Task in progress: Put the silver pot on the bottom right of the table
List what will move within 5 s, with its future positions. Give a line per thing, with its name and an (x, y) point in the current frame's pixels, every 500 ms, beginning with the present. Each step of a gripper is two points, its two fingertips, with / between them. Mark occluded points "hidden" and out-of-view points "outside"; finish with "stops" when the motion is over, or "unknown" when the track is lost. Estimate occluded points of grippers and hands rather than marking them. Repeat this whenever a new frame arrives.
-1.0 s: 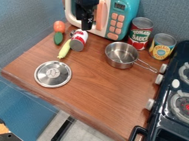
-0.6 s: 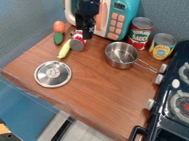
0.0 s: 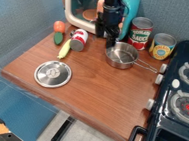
silver pot: (122, 56) (122, 56) (121, 56) (119, 55) (113, 55) (110, 51) (105, 68) (99, 84) (97, 97) (98, 100) (98, 100)
black robot gripper: (110, 47)/(99, 36) (113, 52)/(103, 41) (111, 54)/(103, 46) (107, 55)/(102, 51) (104, 53)/(101, 50) (99, 50)/(97, 47) (96, 64)/(94, 60) (93, 78)/(91, 74) (93, 89)/(92, 85) (95, 91)/(94, 85) (96, 89)/(95, 81)

